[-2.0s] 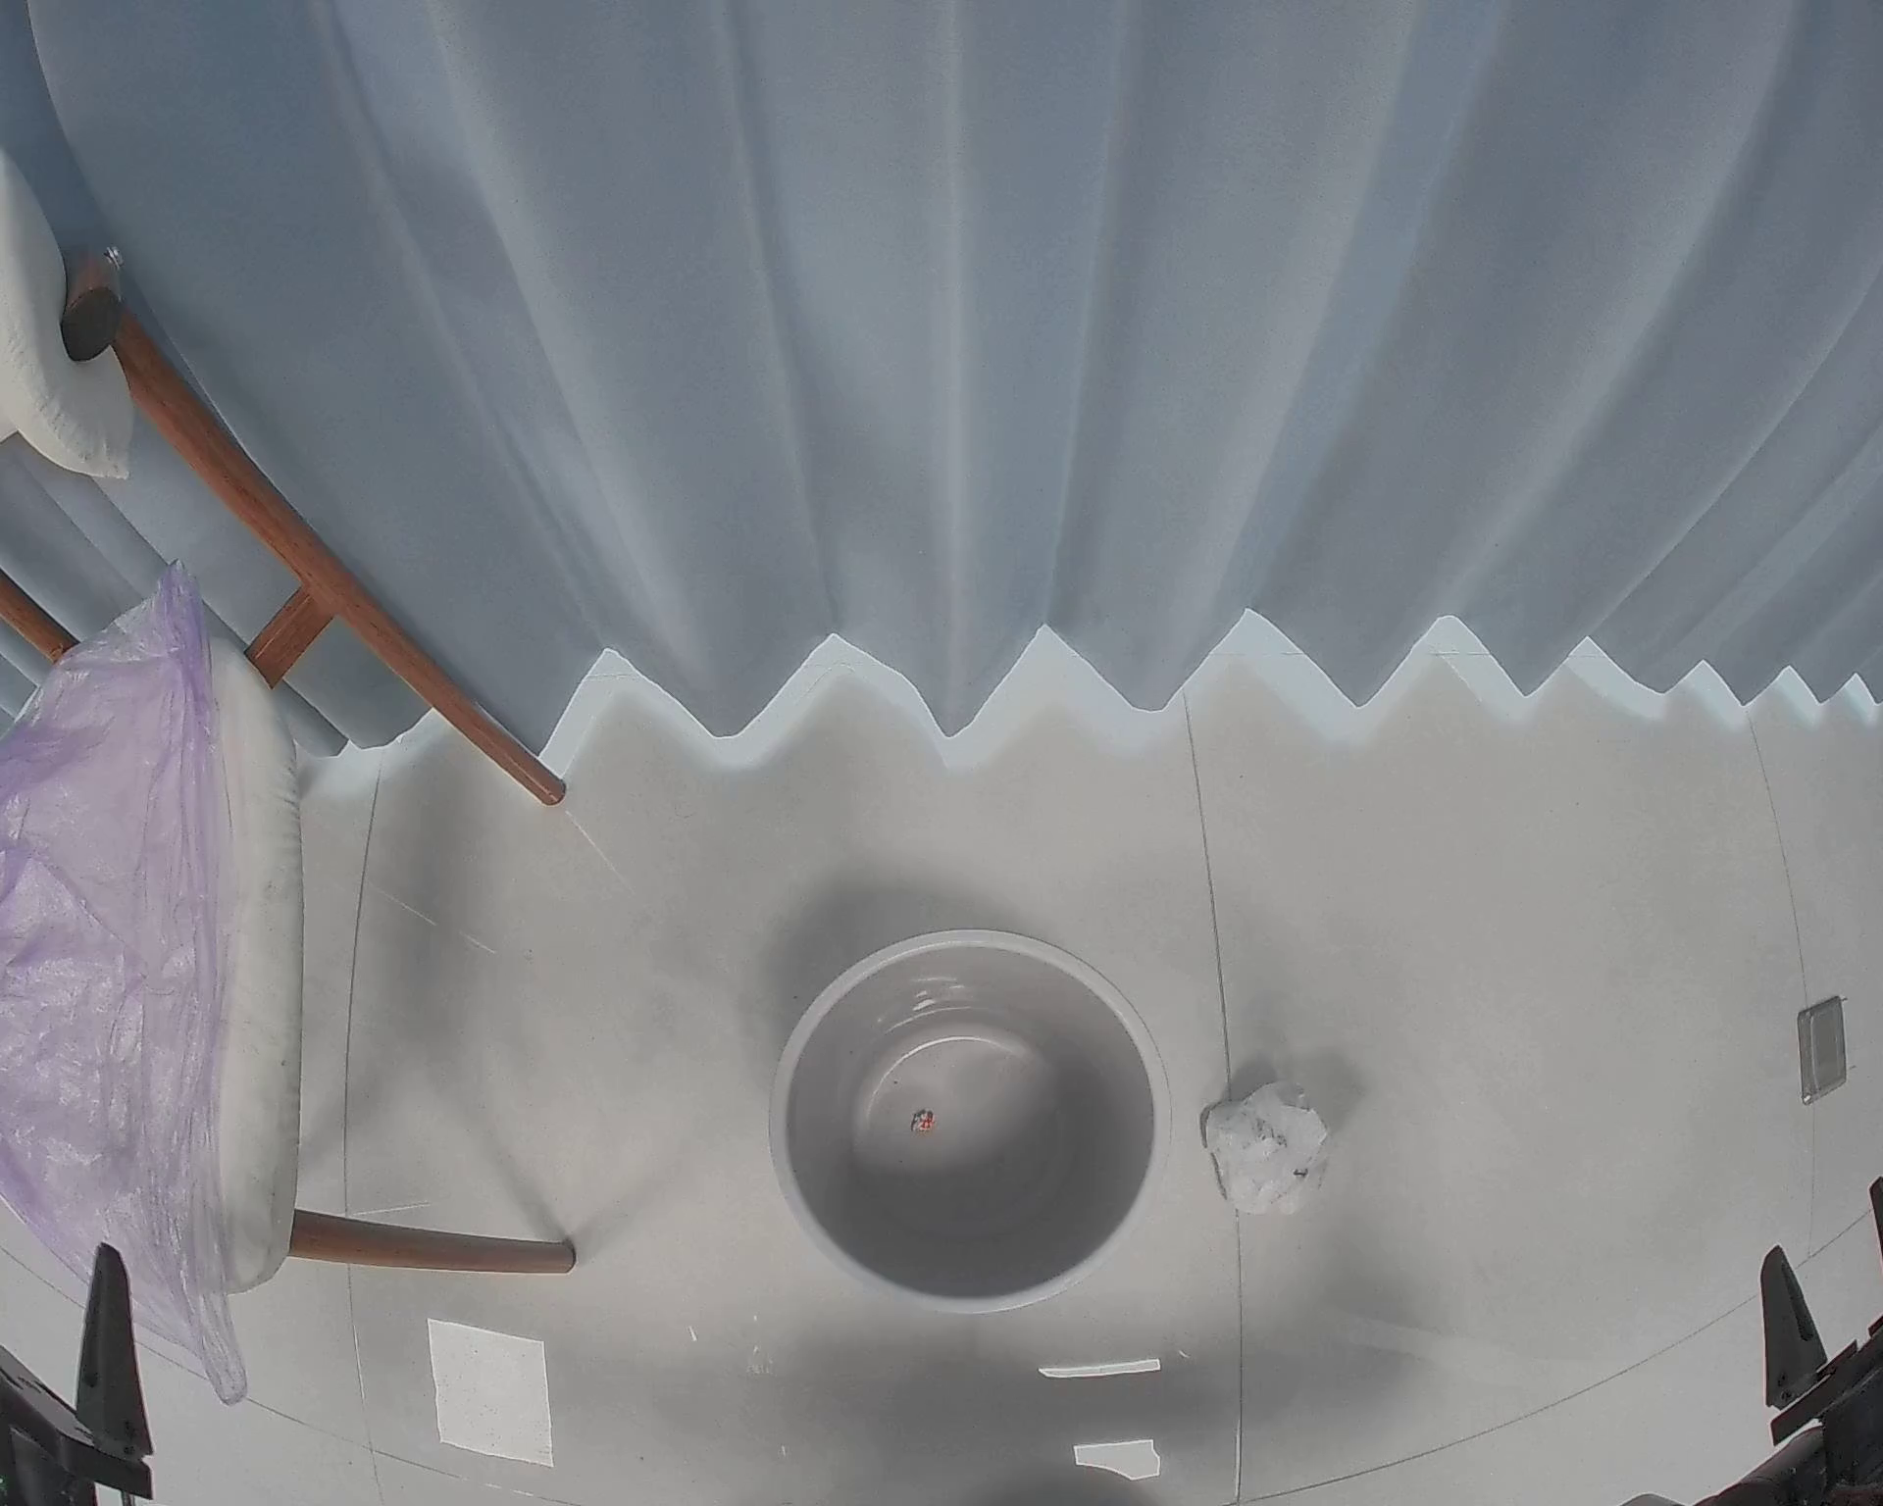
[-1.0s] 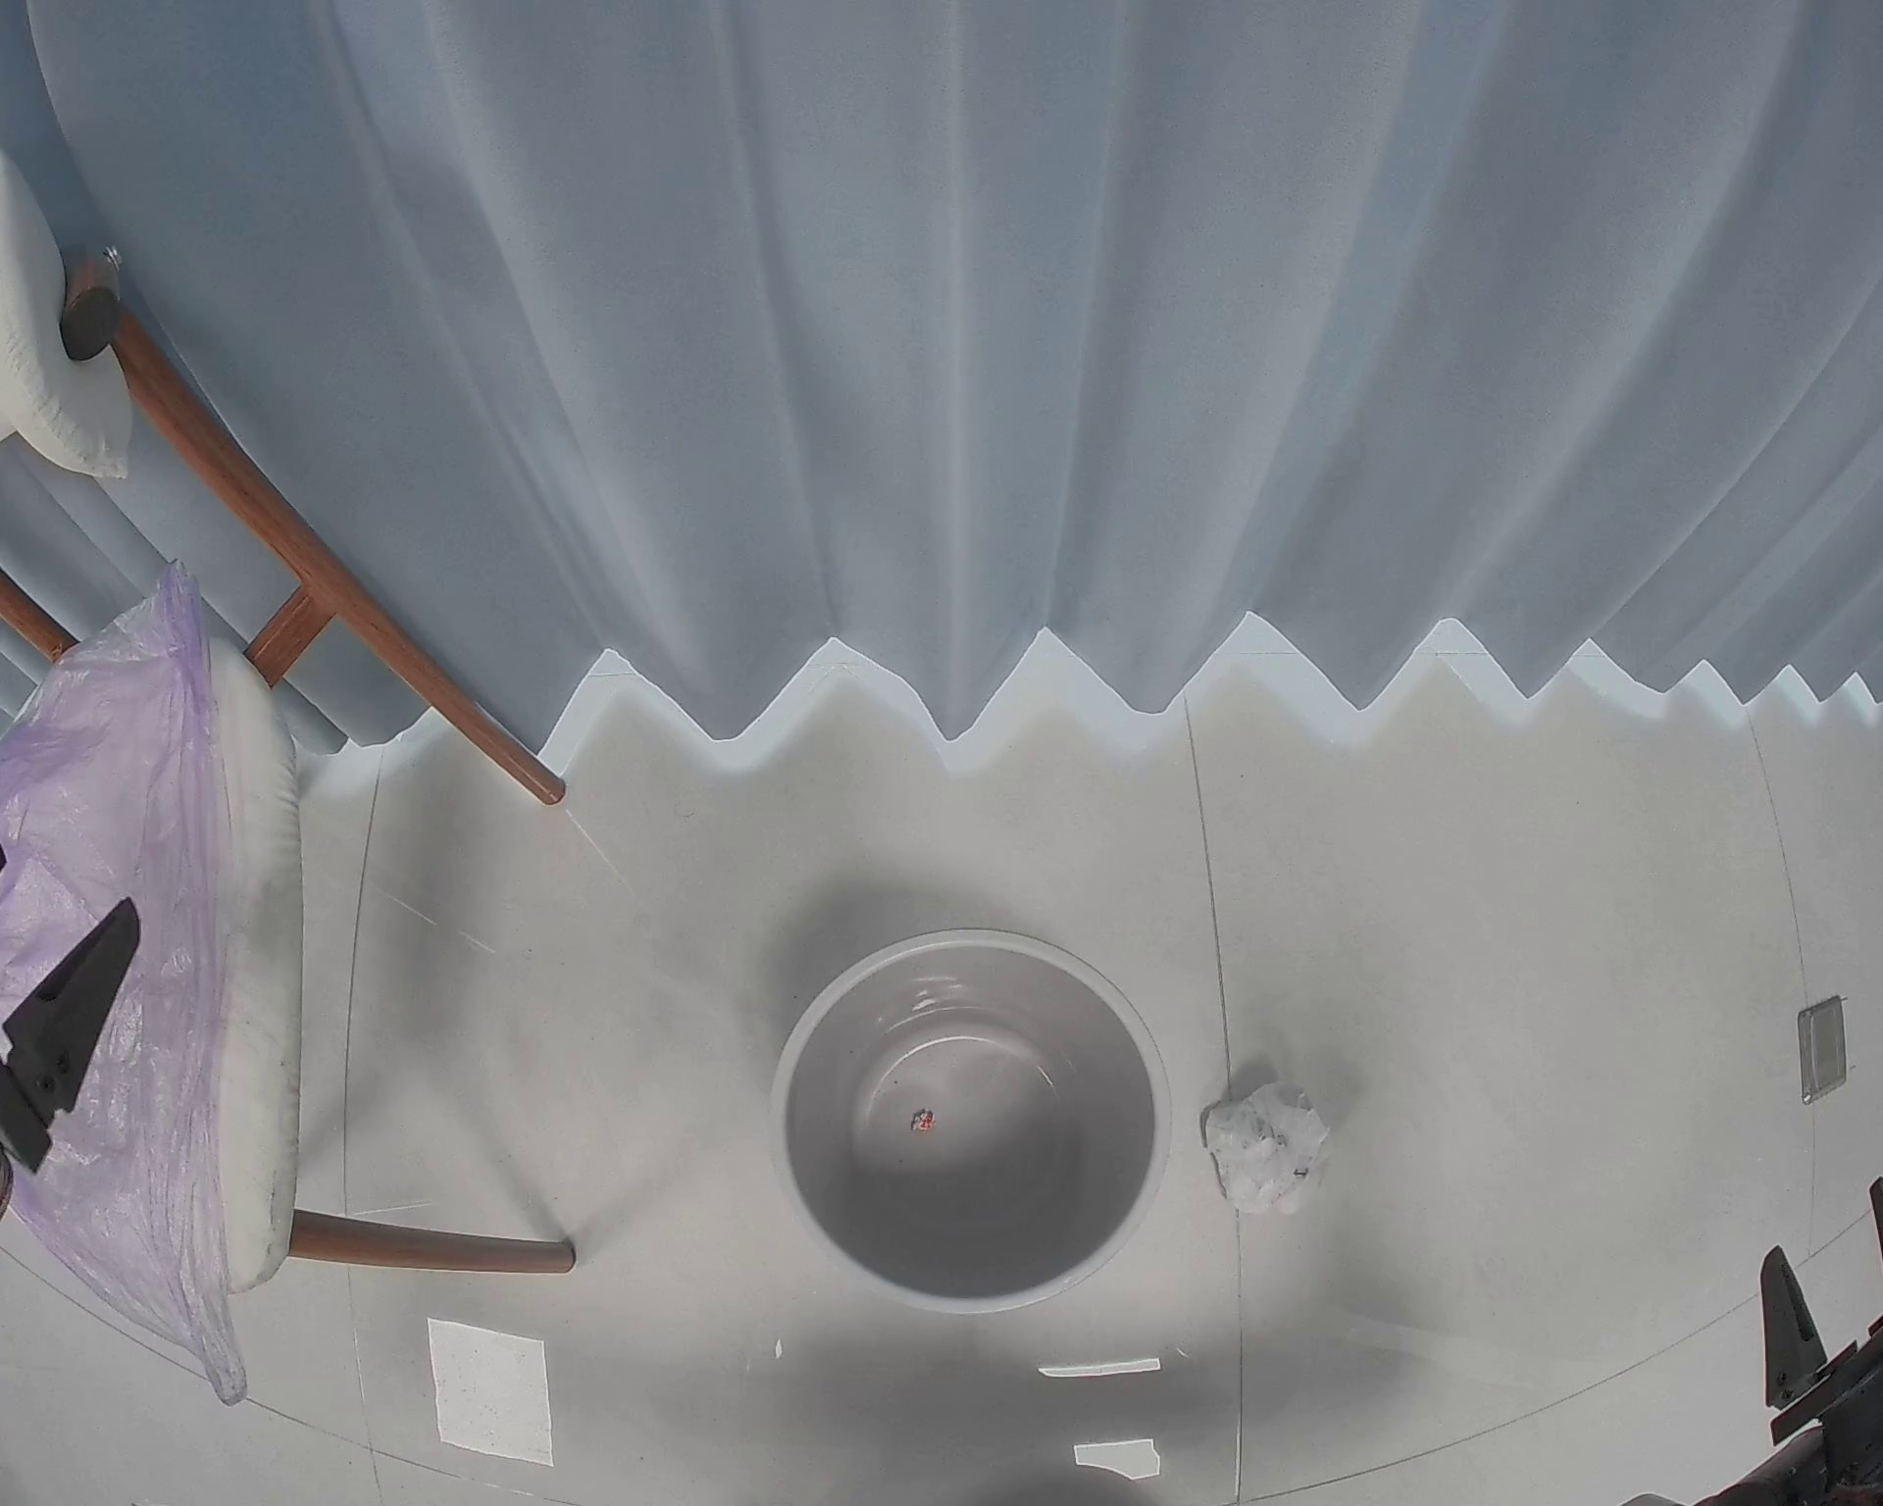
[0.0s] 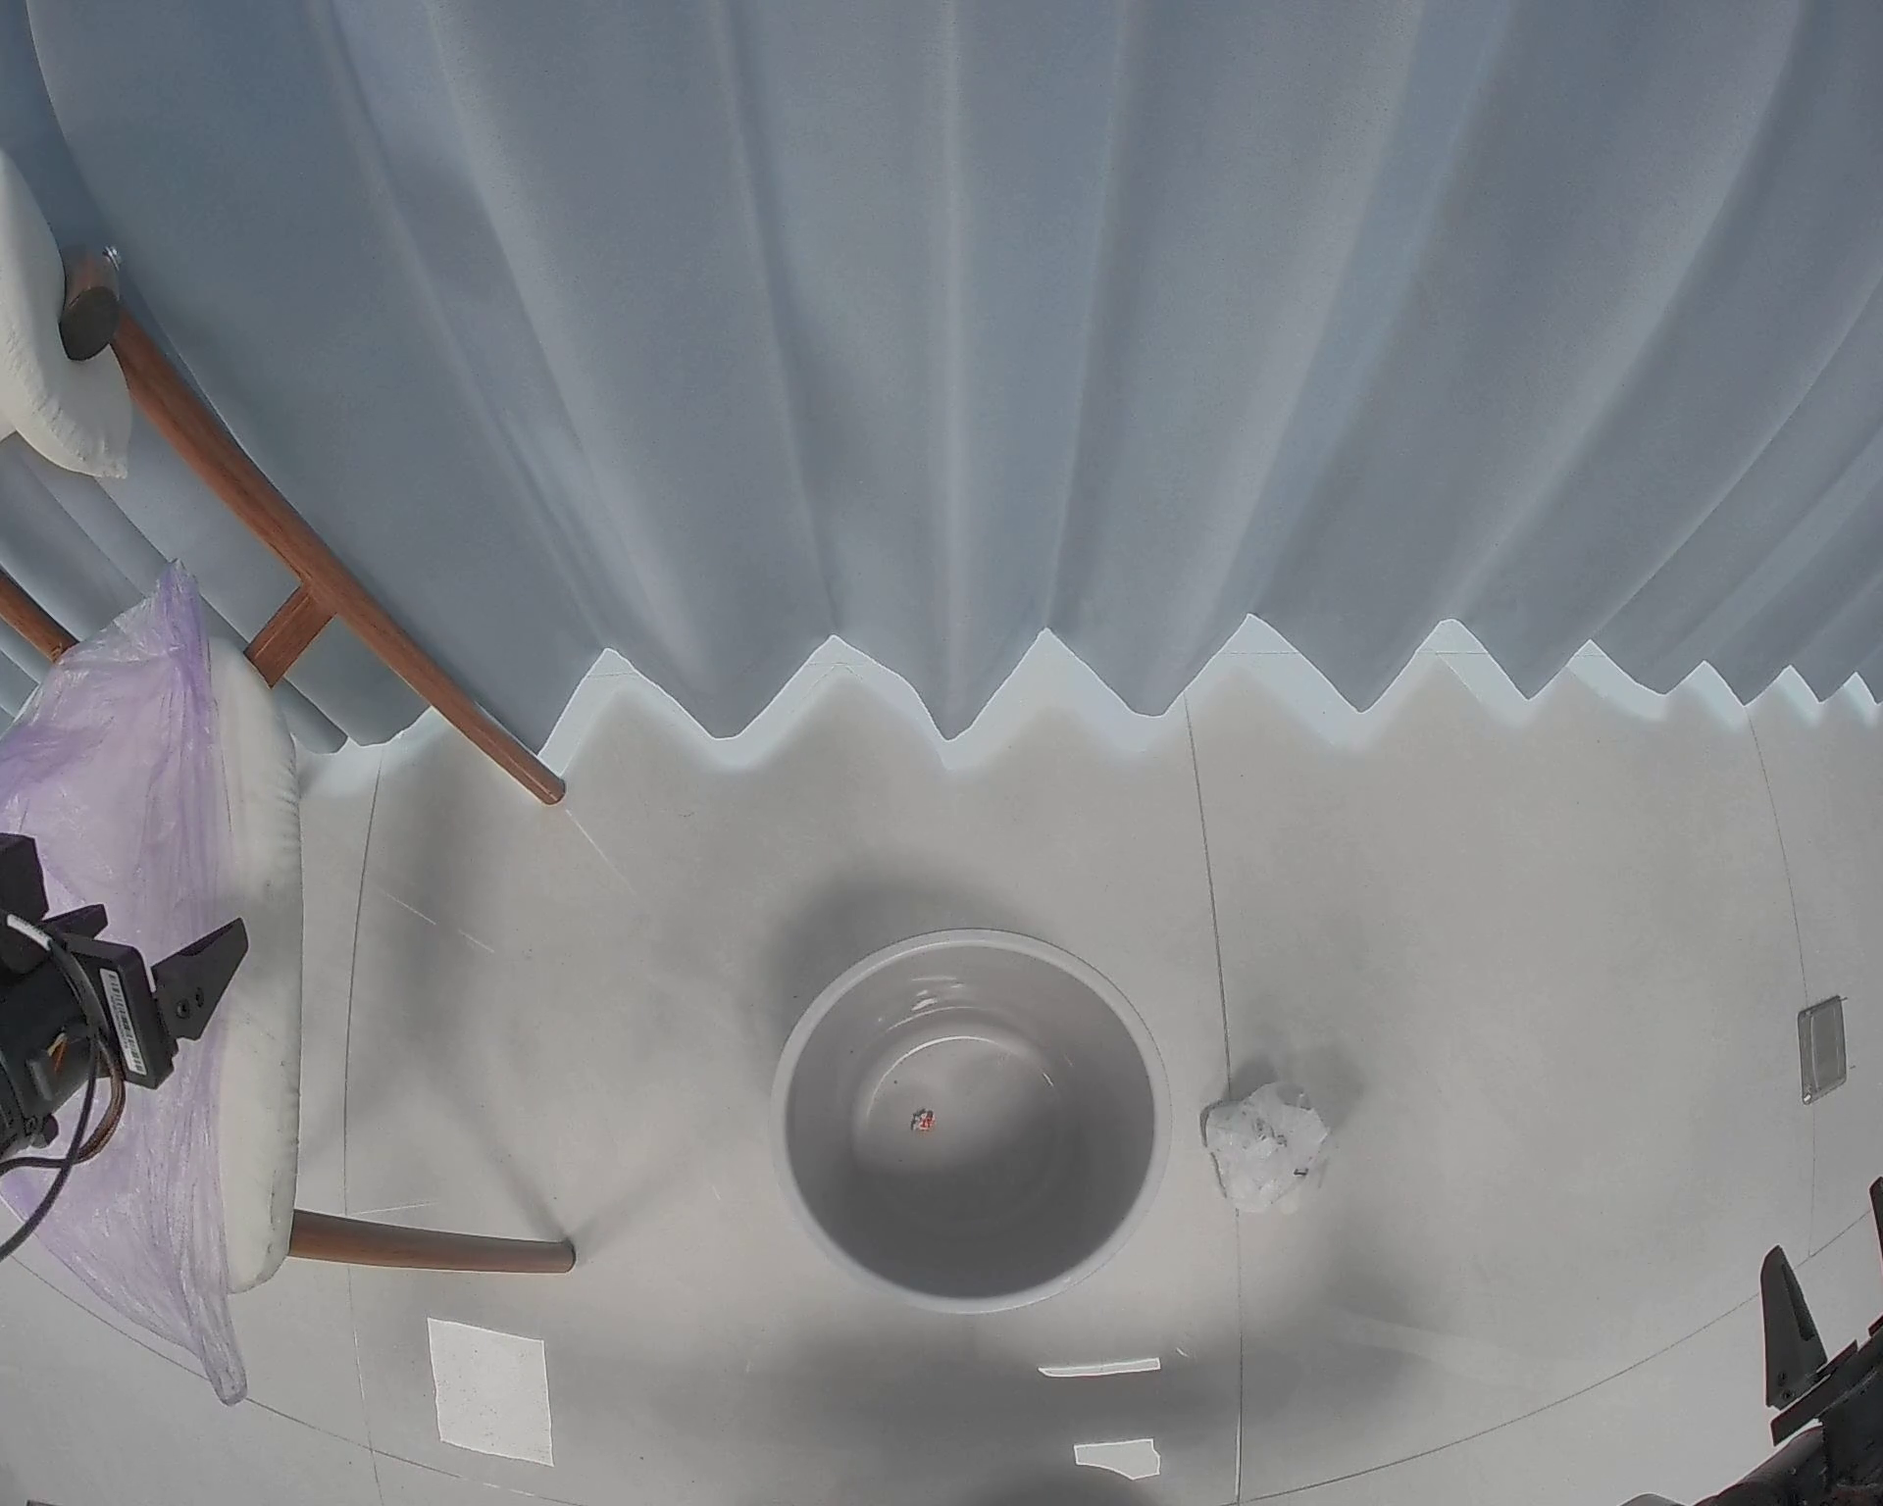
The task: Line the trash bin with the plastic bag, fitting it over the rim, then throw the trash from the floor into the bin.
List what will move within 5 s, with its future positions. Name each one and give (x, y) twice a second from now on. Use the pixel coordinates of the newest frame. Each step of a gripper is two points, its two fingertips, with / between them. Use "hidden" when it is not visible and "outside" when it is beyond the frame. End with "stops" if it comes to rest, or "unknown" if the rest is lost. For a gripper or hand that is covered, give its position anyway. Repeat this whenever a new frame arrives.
purple plastic bag: (106, 971) (106, 971) (107, 971) (111, 971) (121, 976) (178, 972) (311, 942) (539, 968) (857, 991) (998, 1004) (1055, 1049)
robot's left gripper: (104, 912)/(237, 931) (140, 859)/(269, 863) (161, 866)/(288, 867) (215, 876)/(242, 876) (203, 856)/(216, 856) (267, 880)/(275, 882) (385, 949)/(388, 955) (676, 1099)/(680, 1113) (1148, 1080)/(1160, 1086) (1106, 1100)/(1117, 1104) (1097, 1221)/(1109, 1228)

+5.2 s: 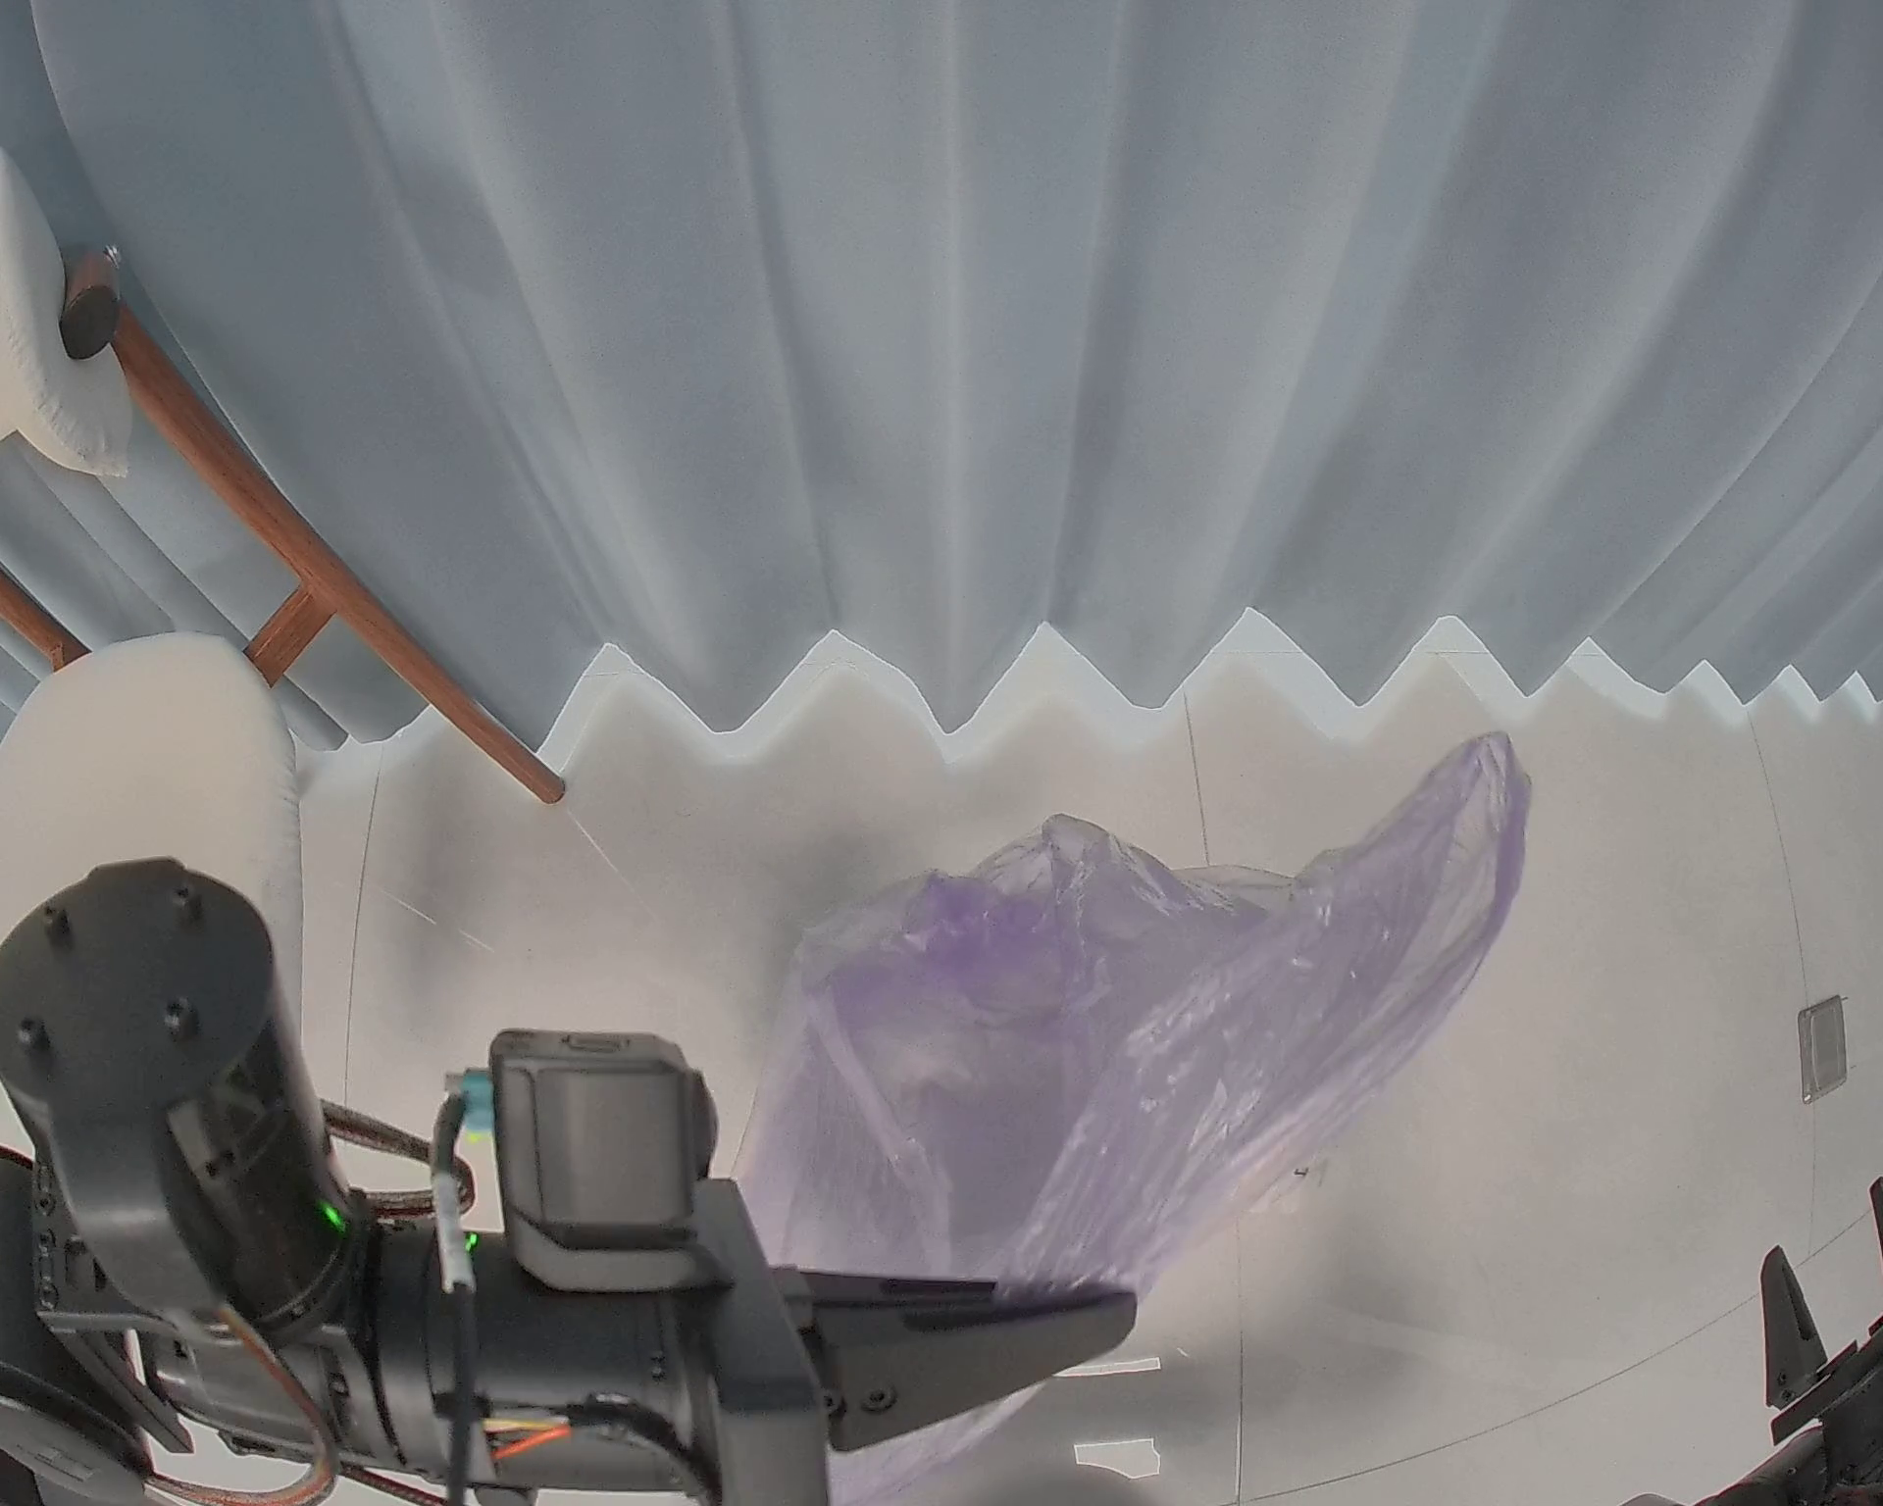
purple plastic bag: (1068, 1076) (1045, 1221) (1036, 1141) (962, 1073) (952, 1094) (953, 1124) (939, 1115) (945, 1121) (956, 1133) (958, 1097) (966, 1038)
gray round trash bin: (968, 1121) (968, 1121) (968, 1121) (968, 1121) (968, 1121) (968, 1121) (968, 1121) (968, 1121) (968, 1121) (967, 1086) (964, 1028)
robot's left gripper: (1116, 1305)/(1128, 1315) (1058, 1449)/(1067, 1461) (988, 1195)/(995, 1203) (895, 978)/(902, 982) (862, 1016)/(869, 1023) (803, 1029)/(812, 1034) (705, 879)/(715, 882) (817, 974)/(827, 980) (805, 940)/(815, 945) (816, 892)/(826, 895) (827, 877)/(837, 879)
robot's right gripper: (1776, 1257)/(1875, 1194) (1776, 1257)/(1875, 1194) (1776, 1257)/(1875, 1194) (1776, 1257)/(1875, 1194) (1776, 1257)/(1875, 1194) (1775, 1258)/(1875, 1194) (1774, 1259)/(1874, 1194) (1764, 1270)/(1868, 1194) (1872, 1147)/outside (1677, 913)/(1695, 914) (1404, 781)/(1462, 832)

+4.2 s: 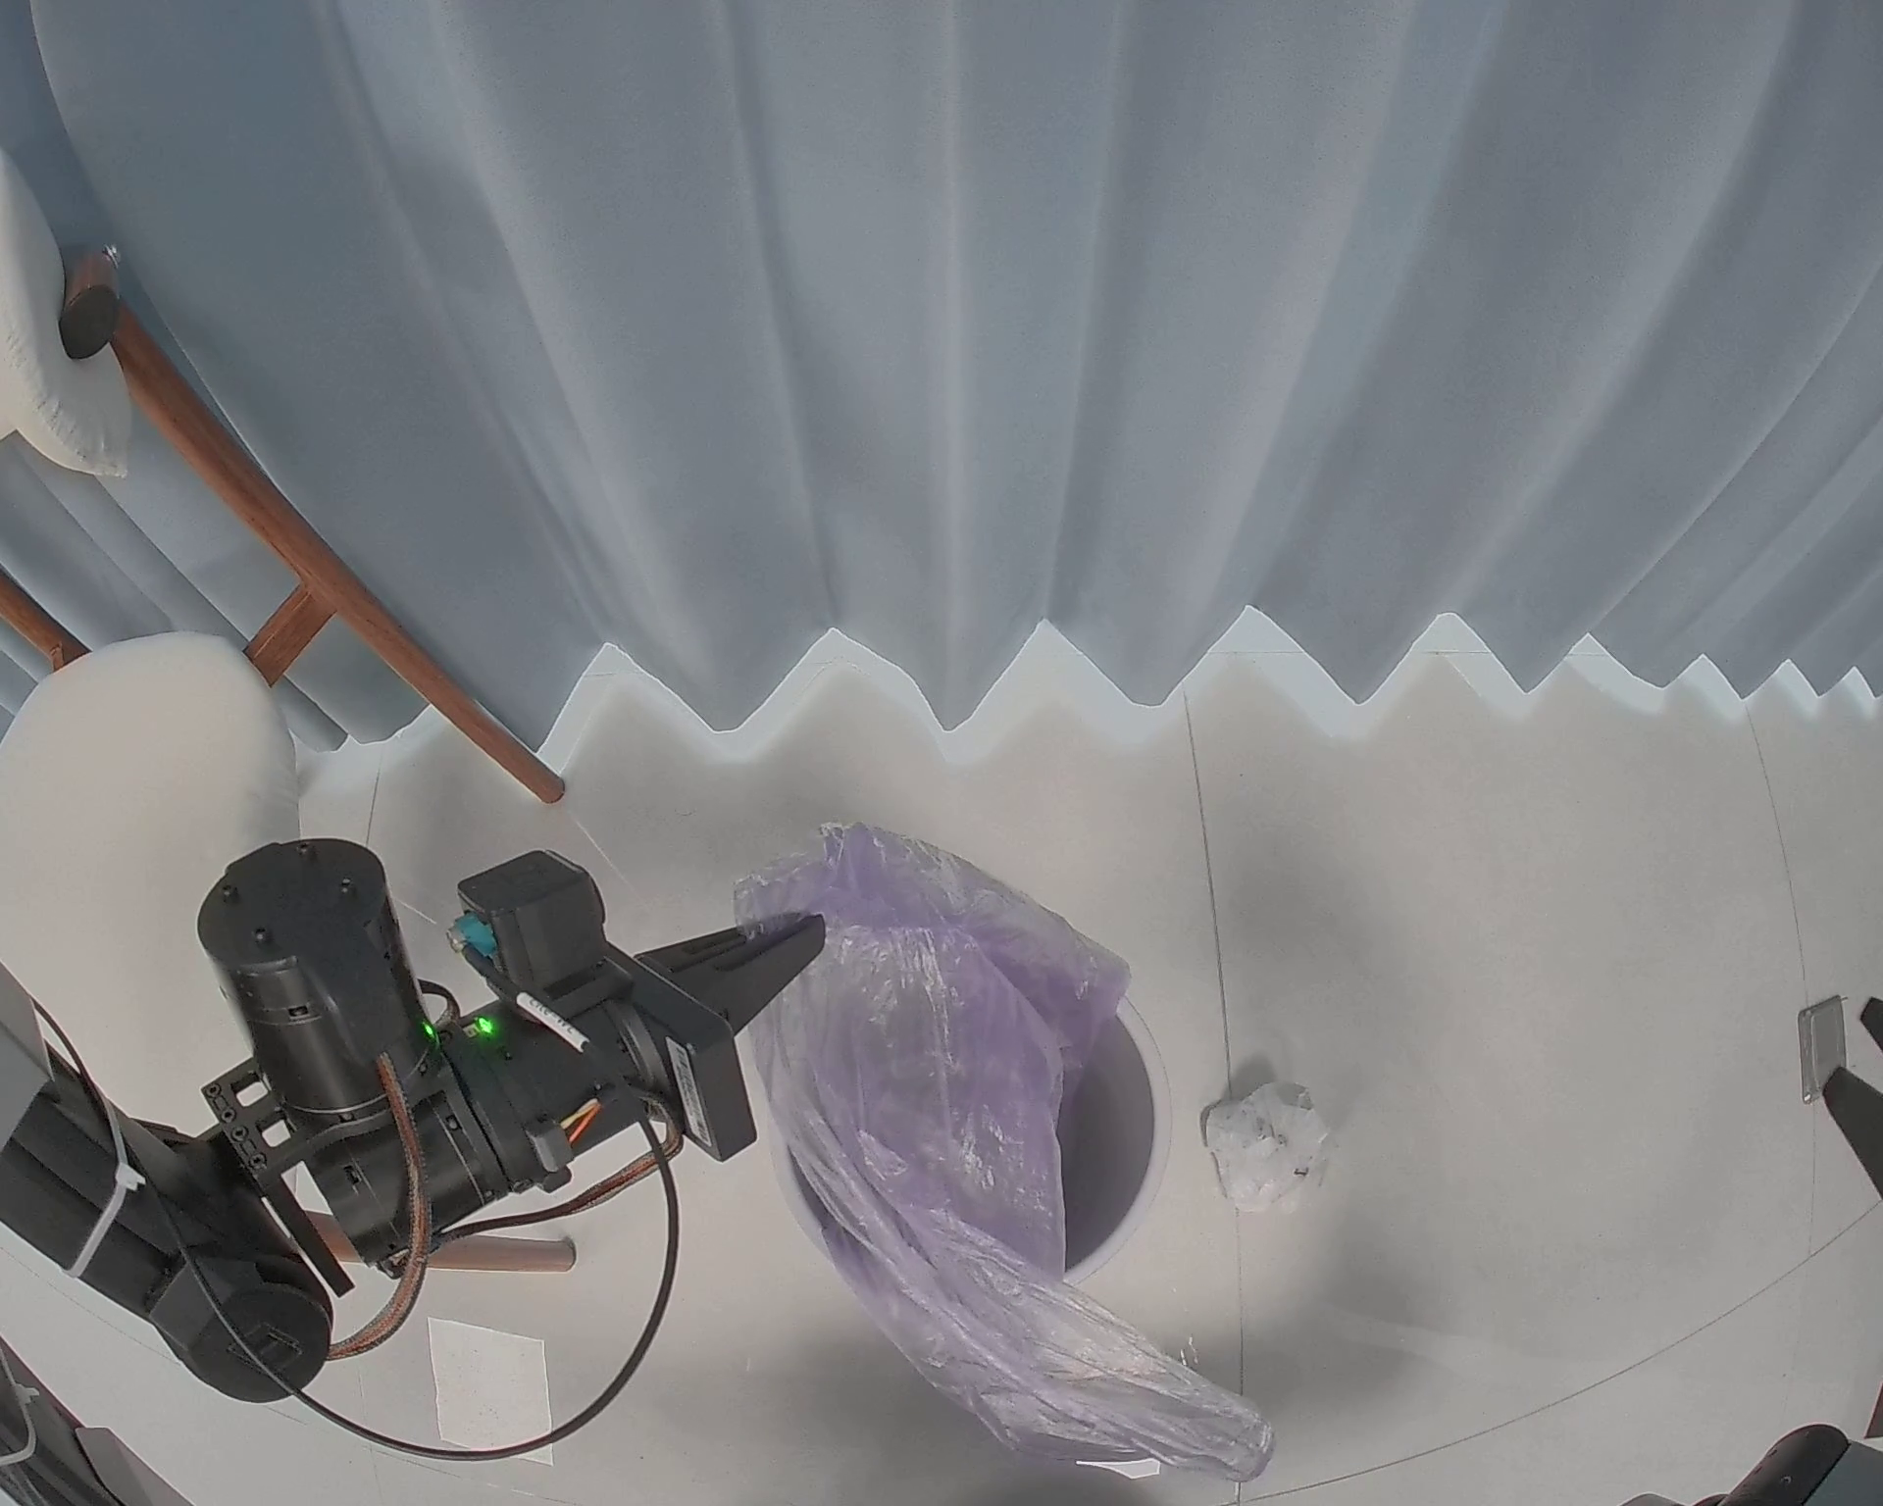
purple plastic bag: (953, 1133) (961, 1074) (969, 1015) (956, 962) (949, 959) (978, 1000) (973, 999) (966, 994) (964, 992) (961, 985) (957, 975)
gray round trash bin: (968, 1121) (966, 1063) (963, 1005) (962, 971) stops
robot's left gripper: (805, 924)/(814, 928) (828, 883)/(838, 886) (832, 871)/(842, 874) (822, 747)/(831, 751) (836, 685)/(844, 695) (872, 869)/(877, 881) (861, 816)/(867, 828) (863, 782)/(869, 793) (869, 783)/(876, 794) (875, 761)/(881, 772) (872, 744)/(879, 755)
robot's right gripper: (1837, 1085)/(1868, 1020) (1532, 831)/(1561, 867) (1387, 774)/(1450, 825) (1404, 778)/(1440, 821) (1377, 792)/(1403, 835) (1232, 974)/(1294, 972) (1142, 1151)/(1239, 1089) (1104, 1182)/(1206, 1101) (1104, 1096)/(1207, 1016) (1084, 1156)/(1187, 1066) (1058, 1189)/(1166, 1087)

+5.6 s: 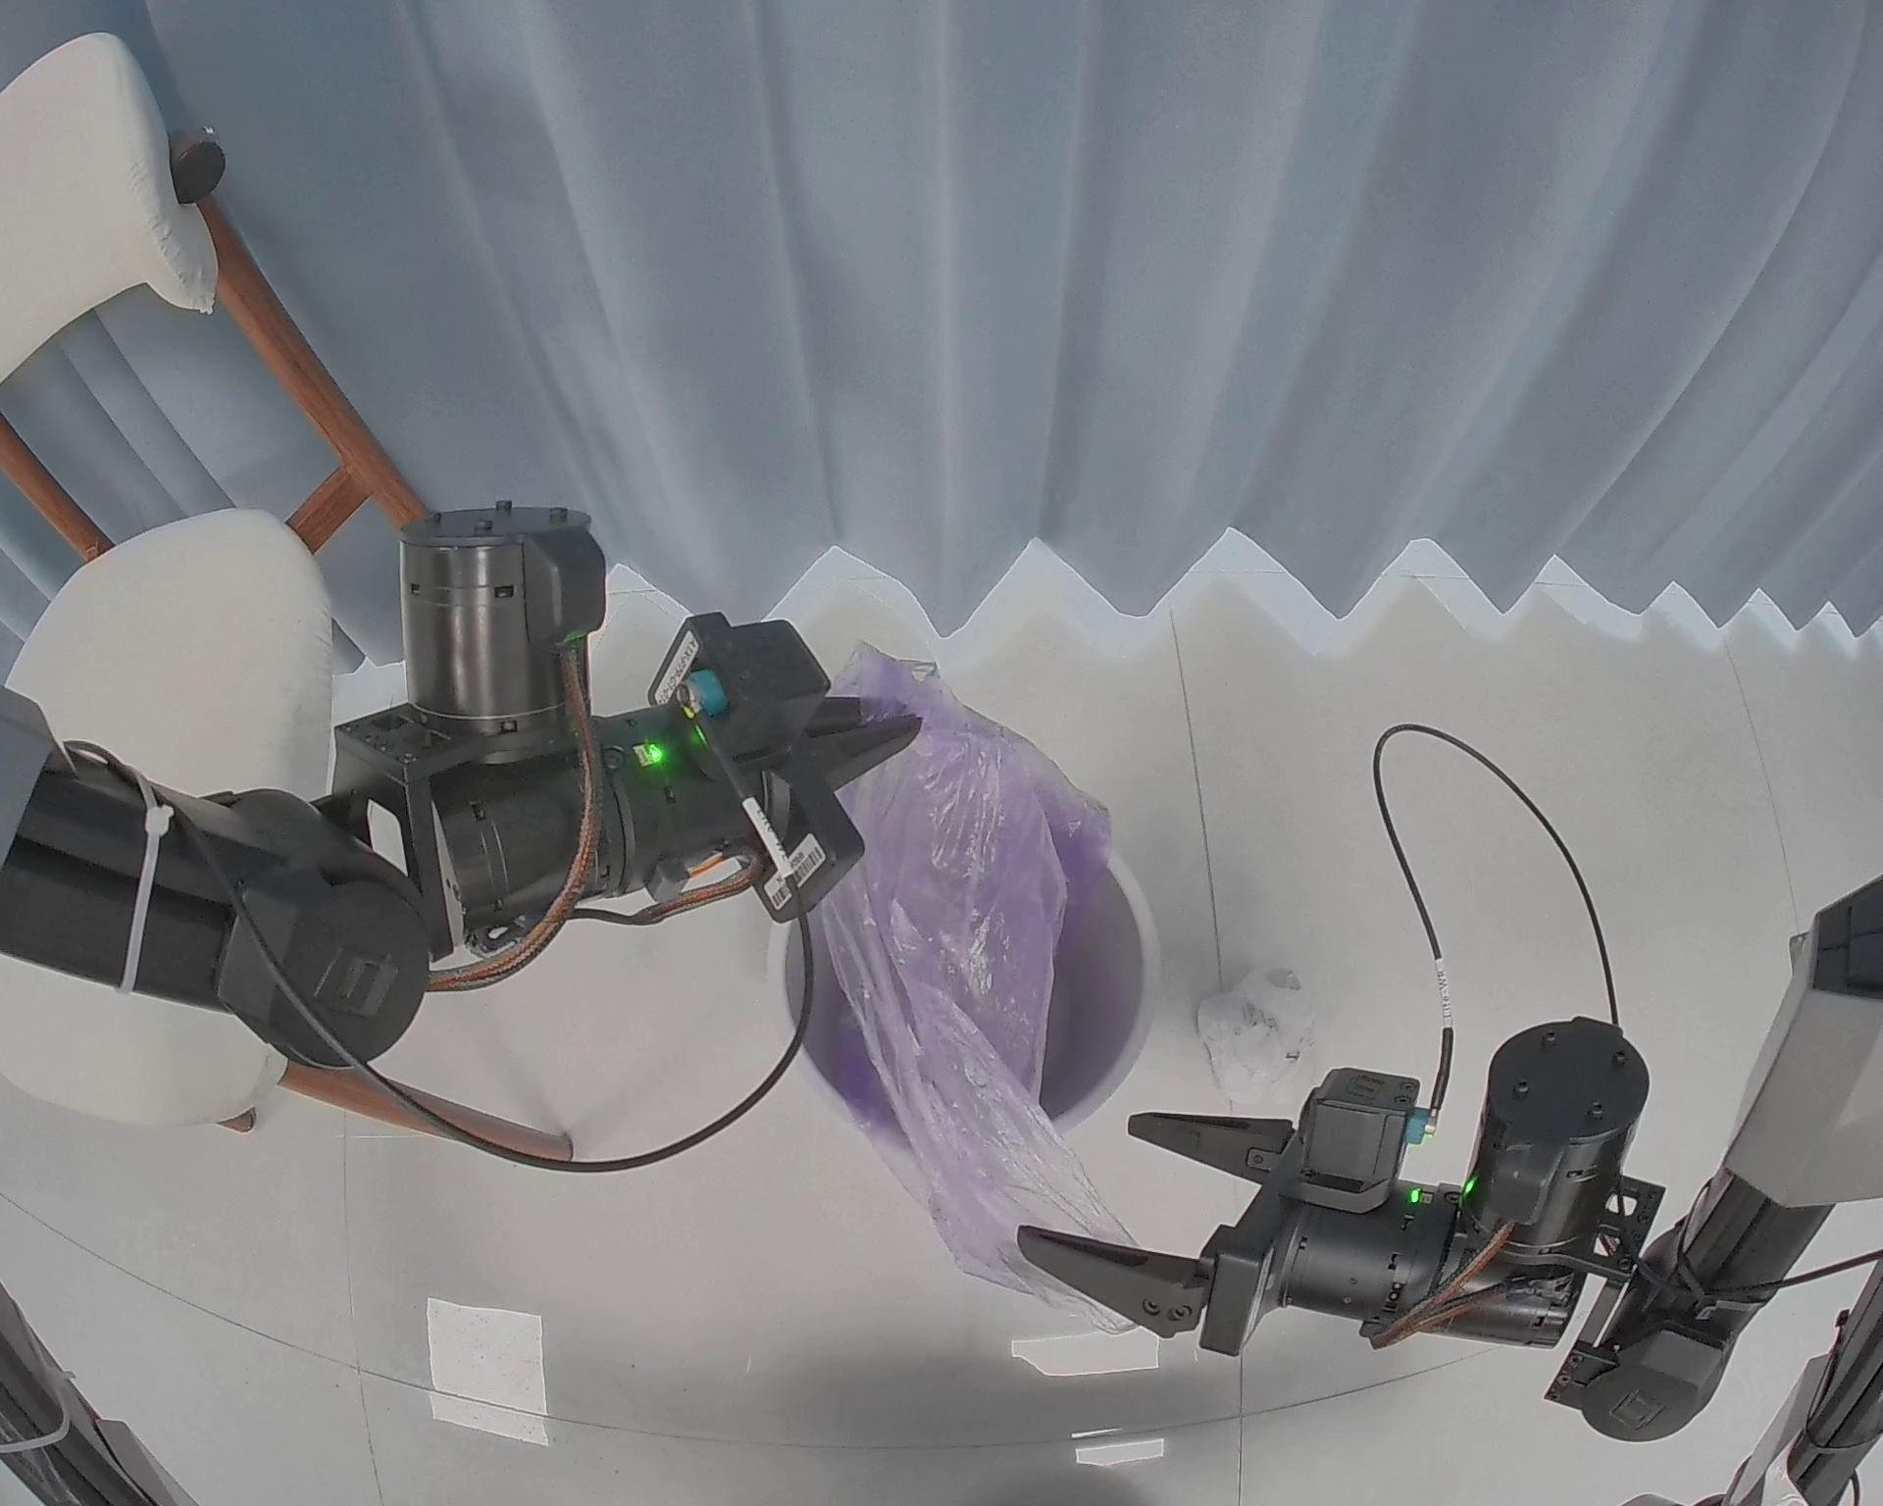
purple plastic bag: (953, 962) (970, 953) (1016, 936) (1056, 920) (1012, 946) (1007, 944) (1012, 937) (1007, 939) (1001, 941) (999, 944) (993, 955)
robot's left gripper: (902, 714)/(909, 724) (906, 706)/(913, 717) (865, 706)/(874, 715) (833, 822)/(842, 830) (847, 862)/(856, 869) (889, 939)/(899, 945) (811, 889)/(965, 971) (669, 848)/(837, 911) (650, 563)/(680, 425) (688, 700)/(785, 655) (651, 760)/(751, 809)
robot's right gripper: (1033, 1240)/(1141, 1134) (1093, 1132)/(1121, 1112) (1237, 941)/(1243, 939) (1288, 818)/(1294, 817) (1150, 961)/(1157, 959) (1270, 809)/(1276, 809) (1286, 798)/(1291, 797) (1284, 803)/(1289, 803) (1279, 809)/(1285, 808) (1274, 813)/(1279, 812) (1262, 830)/(1268, 829)

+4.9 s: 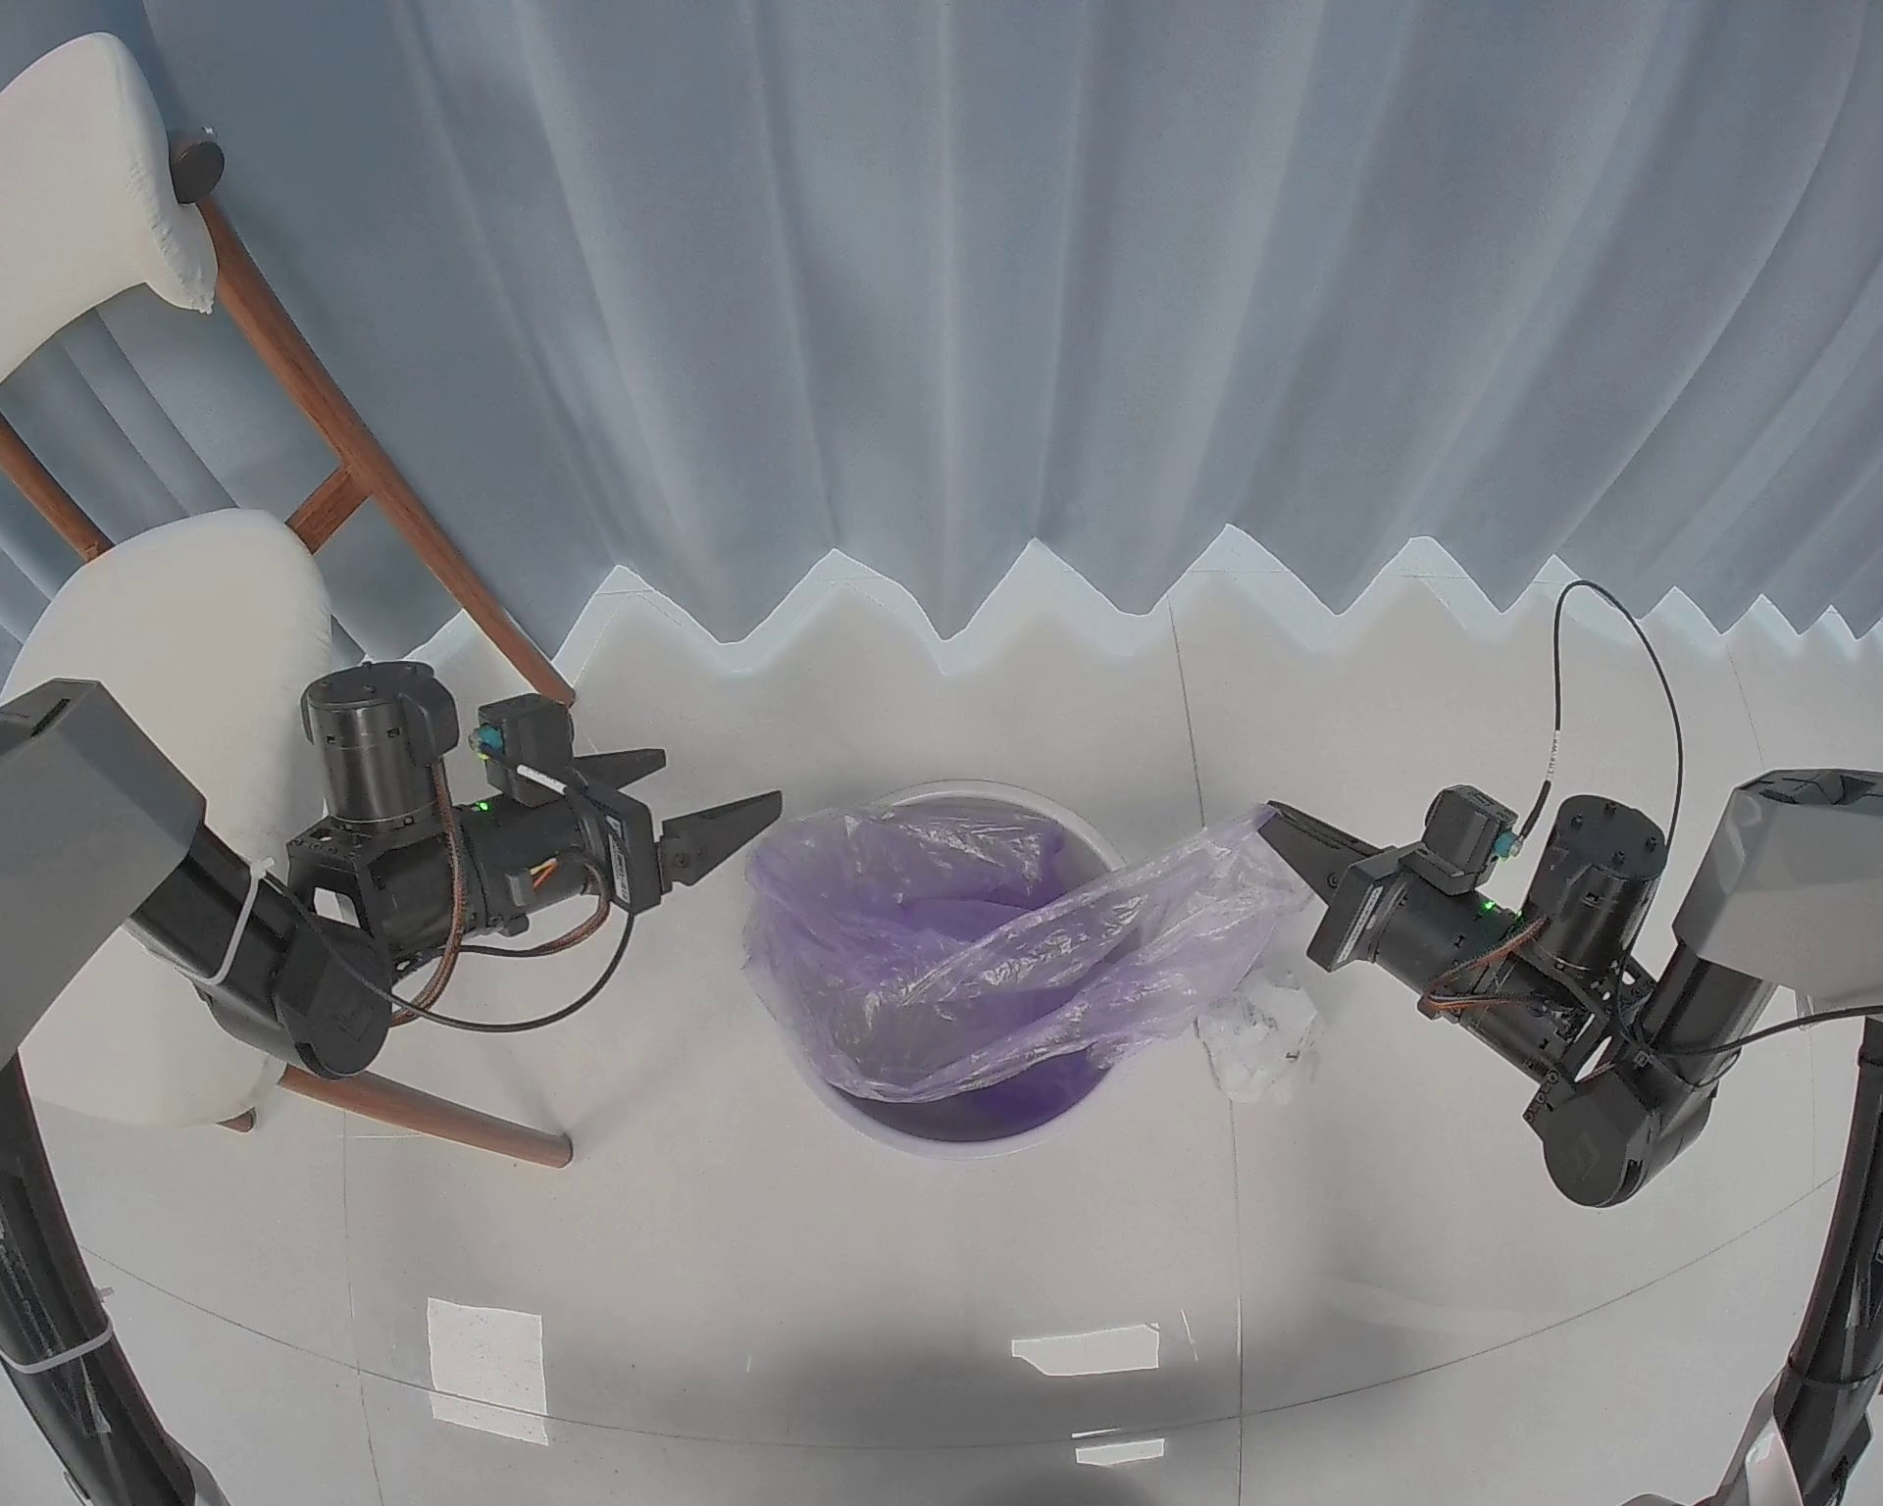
purple plastic bag: (994, 953) (989, 965) (992, 959) (996, 953) (1000, 947) (1000, 956) (983, 992) (964, 1024) (968, 1042) (977, 1047) (984, 1028)
robot's left gripper: (661, 757)/(771, 802) (637, 801)/(719, 875) (666, 837)/(748, 922) (687, 846)/(771, 933) (737, 840)/(829, 915) (806, 863)/(811, 866) (780, 876)/(786, 877) (769, 943)/(775, 943) (812, 1000)/(818, 1000) (786, 1057)/(792, 1058) (788, 975)/(795, 976)
robot's right gripper: (1266, 825)/(1272, 824) (1257, 837)/(1263, 835) (1290, 804)/(1295, 803) (1311, 781)/(1316, 780) (1312, 780)/(1317, 780) (1305, 791)/(1310, 791) (1282, 805)/(1287, 804) (1217, 878)/(1222, 877) (1251, 880)/(1256, 879) (1252, 945)/(1258, 944) (1291, 876)/(1296, 875)

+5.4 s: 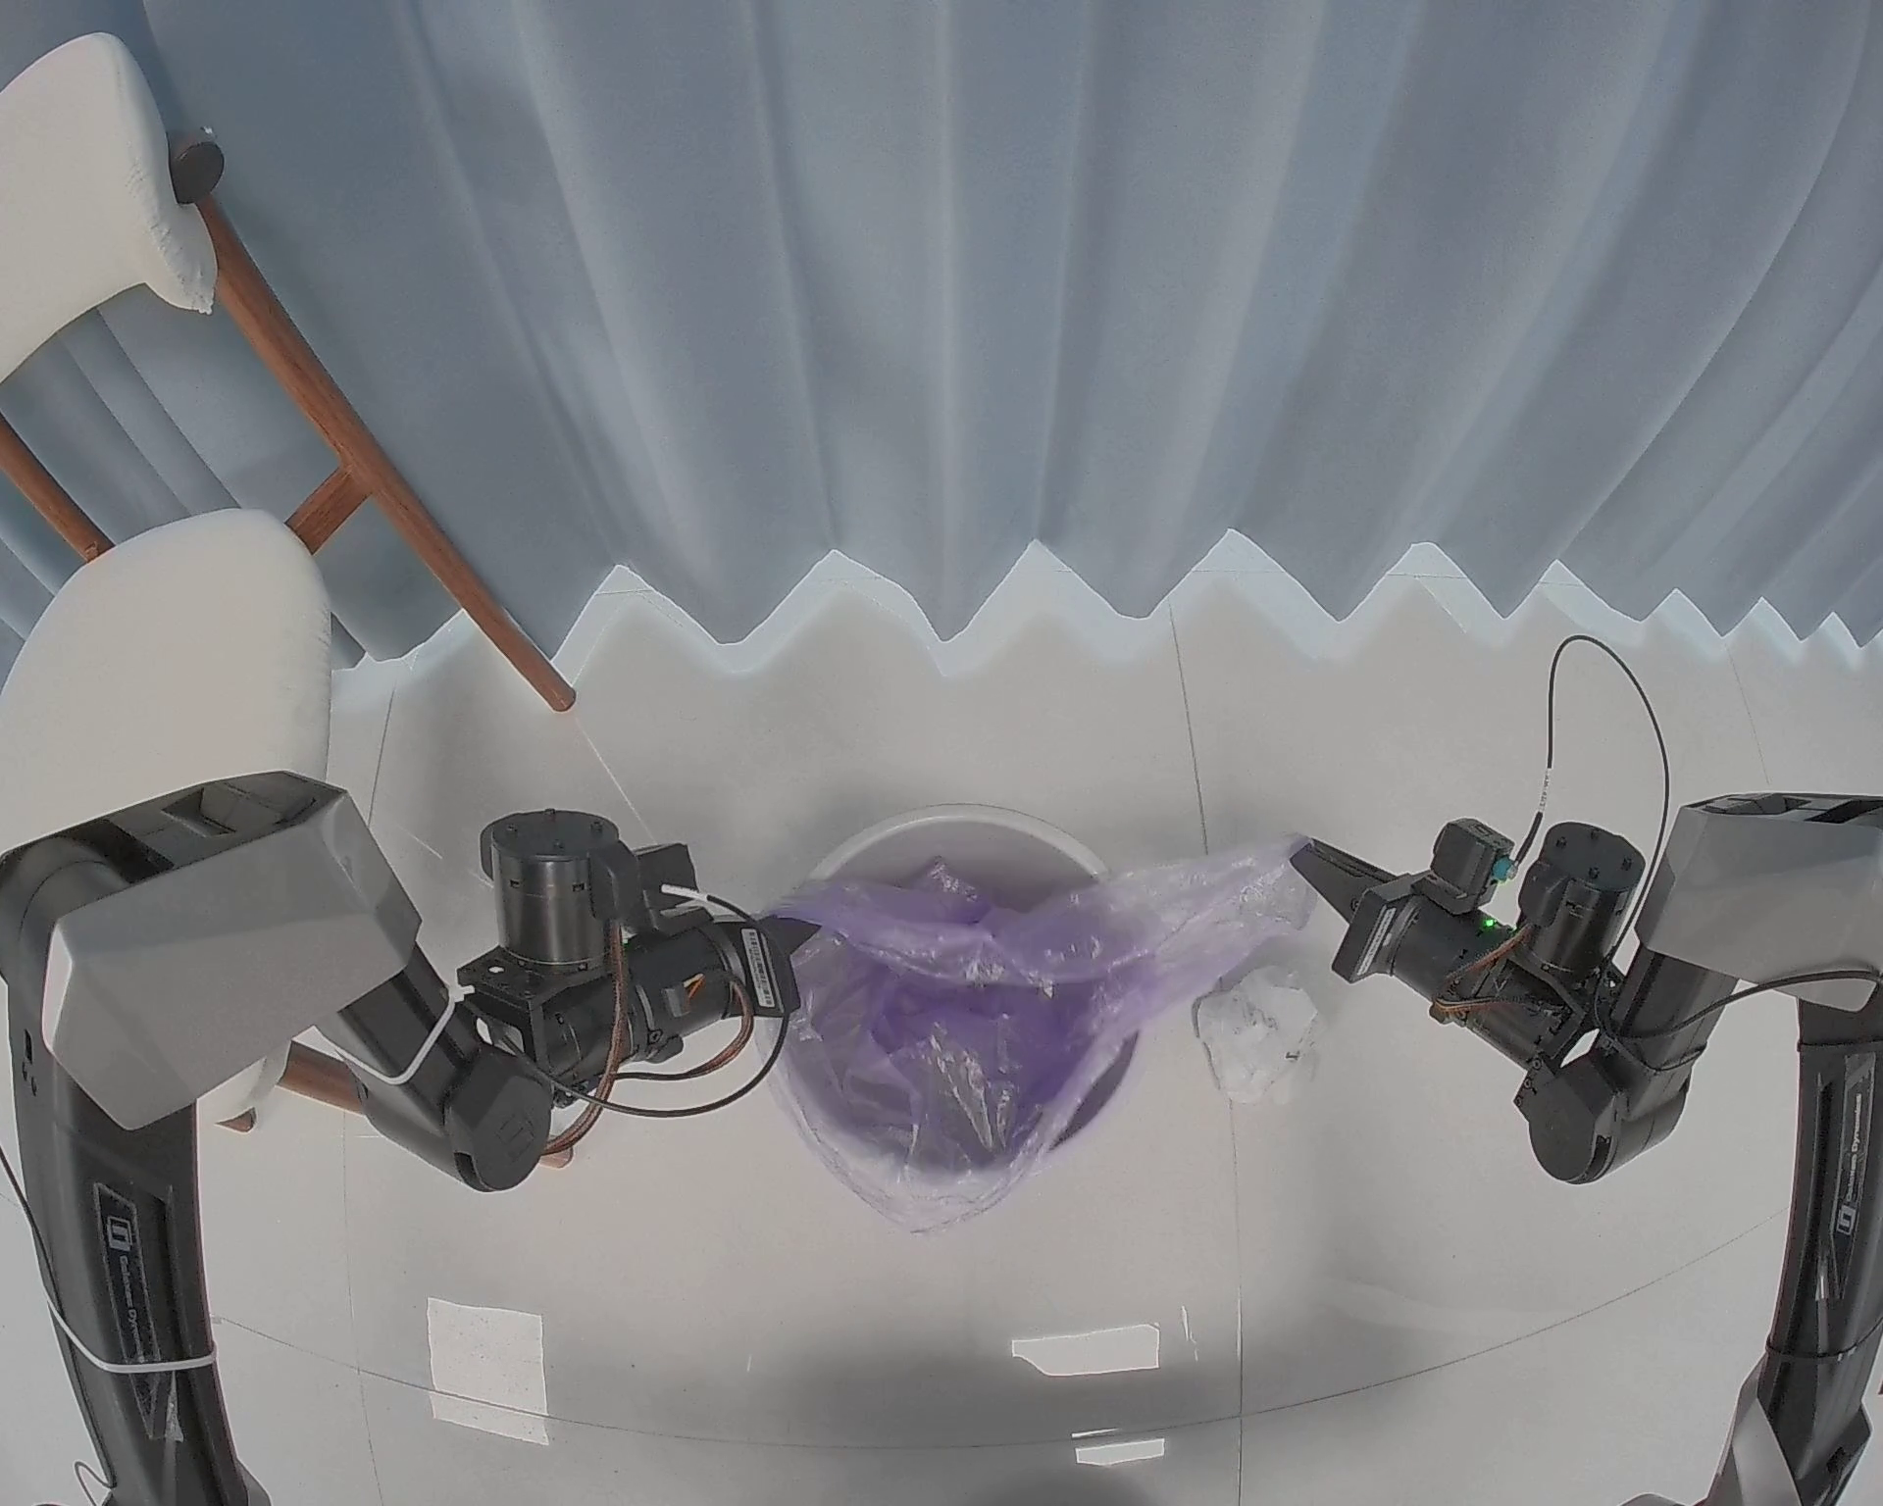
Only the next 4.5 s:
purple plastic bag: (989, 1006) (995, 958) (1002, 910) (1002, 890) (997, 900) (997, 936) (987, 971) (982, 989) stops
robot's left gripper: (807, 916)/(813, 916) (805, 864)/(811, 863) (786, 838)/(792, 836) (757, 848)/(763, 845) (740, 902)/(746, 899) (743, 957)/(749, 955) (712, 957)/(776, 935) (677, 951)/(793, 913) (731, 1071)/(860, 1049) (796, 1100)/(928, 1072)
robot's right gripper: (1298, 858)/(1303, 856) (1294, 836)/(1299, 835) (1274, 772)/(1278, 771) (1274, 749)/(1279, 749) (1276, 806)/(1280, 806) (1280, 857)/(1285, 857) (1253, 848)/(1318, 839) (1289, 814)/(1363, 816) (1268, 858)/(1343, 857) (1208, 942)/(1285, 938)

